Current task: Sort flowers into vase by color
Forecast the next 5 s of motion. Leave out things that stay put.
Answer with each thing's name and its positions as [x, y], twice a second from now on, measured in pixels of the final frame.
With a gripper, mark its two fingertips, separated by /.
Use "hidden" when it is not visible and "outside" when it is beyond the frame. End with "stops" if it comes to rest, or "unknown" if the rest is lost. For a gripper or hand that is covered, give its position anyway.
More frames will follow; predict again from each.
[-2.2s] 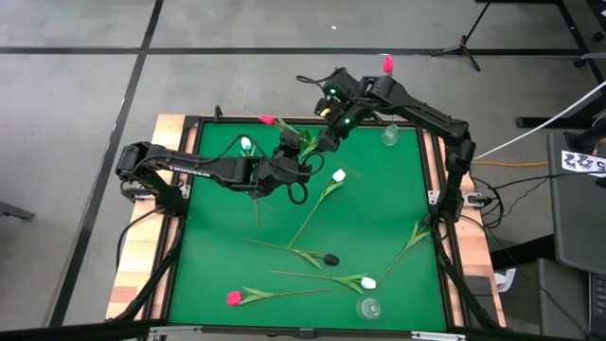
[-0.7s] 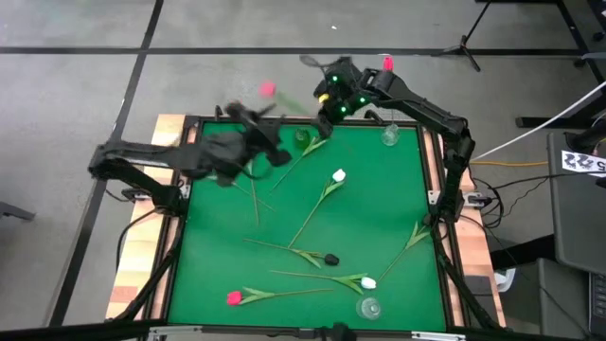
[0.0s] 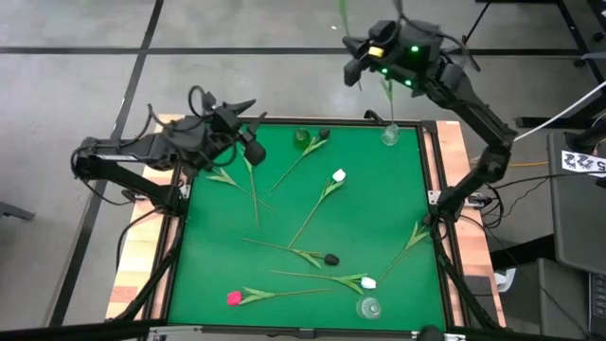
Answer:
pink tulip: [345, 17] [405, 23] [408, 71] [416, 82] [416, 83] [412, 83] [411, 84] [411, 85] [412, 86] [410, 88] [405, 90]
robot's left gripper: [257, 102]/[267, 113] [259, 105]/[269, 116] [258, 102]/[268, 112] [252, 88]/[263, 98] stops
robot's right gripper: [346, 38]/[346, 38] [405, 54]/[405, 54] [399, 88]/[399, 88] [405, 94]/[406, 94] [404, 94]/[404, 94] [405, 92]/[405, 92] [403, 94]/[403, 94] [403, 95]/[403, 95] [403, 95]/[403, 95] [402, 96]/[402, 96] [399, 101]/[400, 101]

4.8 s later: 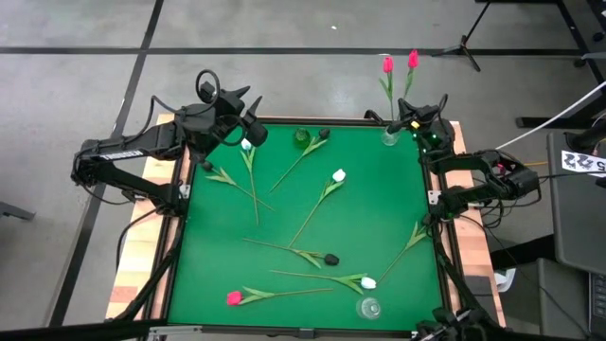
pink tulip: [406, 89] [404, 92] [402, 97] [400, 98] [398, 99] [396, 99] [394, 99] [396, 96] stops
robot's left gripper: [251, 87]/[261, 97] [251, 88]/[261, 97] [251, 88]/[261, 96] [251, 88]/[261, 96] [251, 88]/[261, 96] [251, 88]/[261, 96] [251, 88]/[261, 96] [251, 87]/[261, 96] [256, 92]/[265, 102] [262, 100]/[270, 111] [264, 141]/[267, 153]
robot's right gripper: [400, 99]/[400, 99] [399, 103]/[399, 102] [396, 110]/[397, 109] [394, 111]/[398, 111] [393, 111]/[401, 109] [392, 110]/[402, 108] [392, 109]/[403, 106] [396, 99]/[407, 96] [402, 86]/[410, 80] [348, 120]/[352, 106] [319, 207]/[319, 190]

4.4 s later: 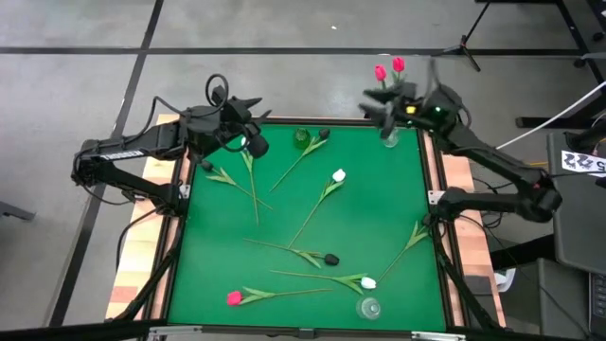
pink tulip: [271, 296] [271, 296] [271, 296] [271, 296] [271, 296] [271, 296] [271, 295] [272, 292] [270, 258] [277, 204] [316, 138]
robot's left gripper: [262, 100]/[271, 111] [265, 132]/[269, 144] [263, 159]/[265, 172] [262, 168]/[264, 180] [261, 168]/[263, 181] [260, 169]/[262, 181] [260, 169]/[262, 181] [260, 169]/[262, 181] [260, 169]/[262, 181] [251, 153]/[254, 166] [240, 130]/[244, 144]
robot's right gripper: [359, 105]/[363, 93] [322, 189]/[323, 172] [301, 262]/[299, 245] [294, 304]/[290, 286] [286, 299]/[284, 282] [287, 302]/[286, 286] [287, 294]/[287, 288] [289, 289]/[289, 288] [281, 259]/[281, 259] [287, 207]/[287, 207] [316, 147]/[316, 147]

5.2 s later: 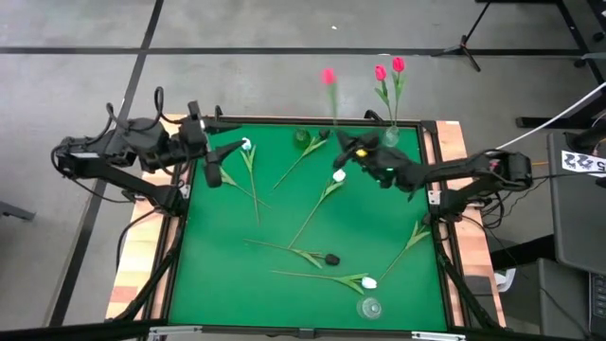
pink tulip: [334, 111] [359, 103] [383, 96] [402, 90] stops
robot's left gripper: [242, 127]/[247, 140] [255, 117]/[261, 129] [267, 110]/[273, 121] [267, 105]/[274, 116] stops
robot's right gripper: [337, 130]/[337, 130] [380, 110]/[380, 110] [403, 100]/[403, 100] [403, 98]/[403, 98] [399, 96]/[399, 96] [397, 98]/[397, 98] [394, 100]/[394, 100] [394, 93]/[394, 93] [398, 99]/[398, 99] stops

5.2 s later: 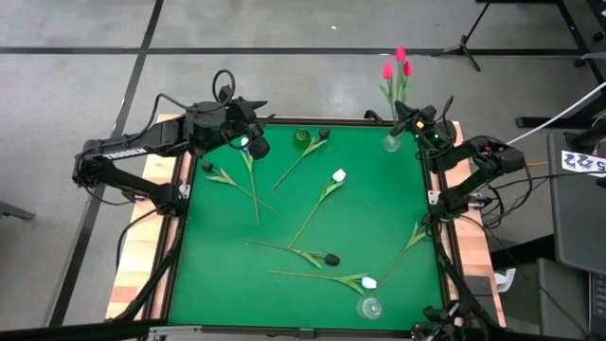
pink tulip: [399, 88] [396, 98] [394, 101] [405, 101] stops
robot's left gripper: [268, 103]/[275, 114] [268, 102]/[275, 114] [268, 101]/[275, 113] [268, 101]/[276, 112] [268, 101]/[276, 112] [268, 101]/[276, 112] [268, 101]/[276, 112] [268, 101]/[276, 112] [274, 114]/[279, 126] [276, 145]/[281, 154] [282, 159]/[287, 167]
robot's right gripper: [396, 102]/[396, 102] [395, 112]/[395, 112] [394, 117]/[394, 116] [393, 116]/[398, 113] [395, 113]/[401, 109] [397, 107]/[403, 104] [403, 99]/[410, 95] [406, 99]/[411, 94] [381, 126]/[378, 119] [355, 133]/[358, 125] [344, 139]/[349, 132]

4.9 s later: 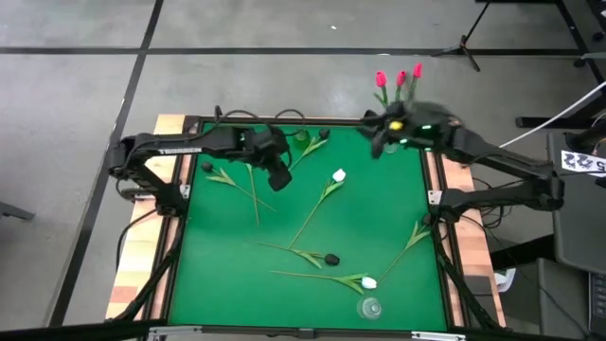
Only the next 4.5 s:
black tulip: [305, 154] [305, 154] [305, 154] [305, 154] [305, 154] [305, 155] [304, 157] [306, 142] [312, 103] [295, 75]
robot's left gripper: [281, 160]/[286, 169] [273, 152]/[278, 159] [253, 142]/[260, 148] [278, 165]/[282, 172] [292, 167]/[296, 174] [290, 162]/[294, 168] [291, 167]/[293, 171] [293, 164]/[293, 164] [293, 129]/[293, 129] [284, 110]/[284, 110]
robot's right gripper: [352, 130]/[357, 124] [313, 153]/[318, 146] [296, 163]/[304, 160] [318, 146]/[327, 143] [323, 150]/[332, 147] [323, 153]/[332, 150] [323, 154]/[331, 150] [327, 141]/[336, 138] [328, 115]/[333, 110] [300, 111]/[306, 105]

